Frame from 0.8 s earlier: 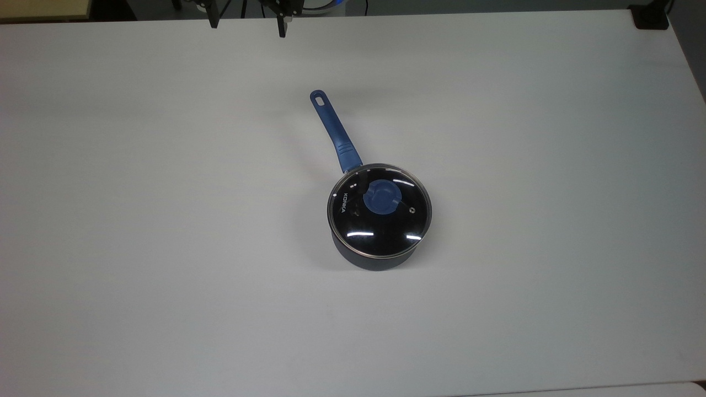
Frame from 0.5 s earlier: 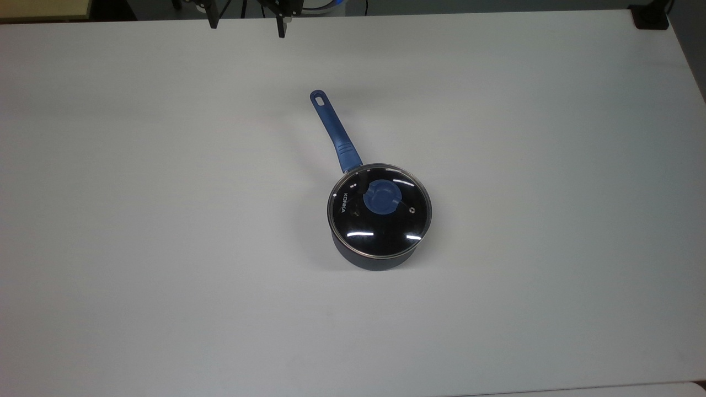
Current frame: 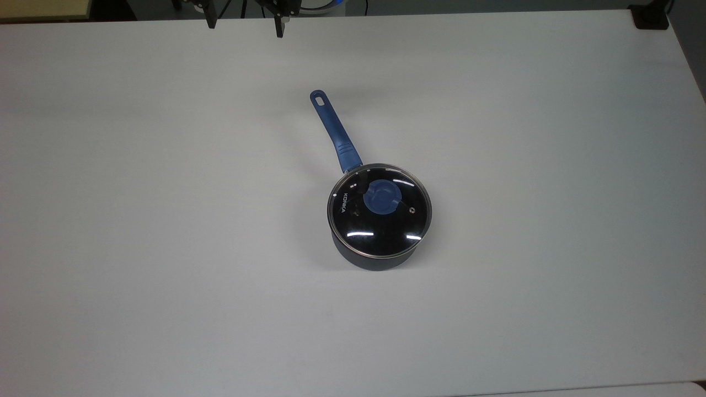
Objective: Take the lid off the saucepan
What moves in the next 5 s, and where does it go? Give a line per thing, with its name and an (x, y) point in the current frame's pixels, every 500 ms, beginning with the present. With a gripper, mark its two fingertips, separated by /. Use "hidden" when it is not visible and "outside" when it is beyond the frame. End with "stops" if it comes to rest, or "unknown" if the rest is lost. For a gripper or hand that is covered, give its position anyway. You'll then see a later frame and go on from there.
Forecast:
glass lid with blue knob: (379, 210) (379, 210) (379, 210) (379, 210) (379, 210) (379, 210) (376, 210) (375, 210) (368, 203) (305, 194) (257, 180)
black robot gripper: (212, 26)/(280, 36) (235, 58)/(300, 70) (311, 125)/(371, 143) (338, 163)/(395, 183) (354, 185)/(409, 202) (360, 192)/(403, 205) (359, 192)/(397, 204) (359, 191)/(396, 204) (351, 184)/(390, 197) (285, 175)/(324, 188) (236, 166)/(273, 177)

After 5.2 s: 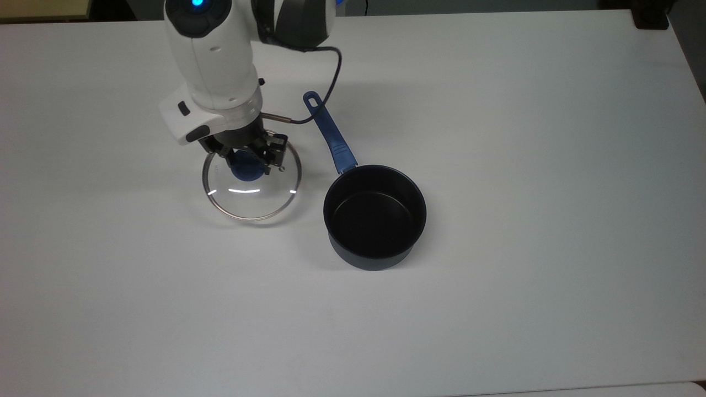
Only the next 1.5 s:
glass lid with blue knob: (252, 175) (234, 174) (225, 166) (225, 165)
black robot gripper: (231, 163)/(267, 173) (216, 161)/(250, 170) (202, 150)/(247, 159) (197, 112)/(254, 124)

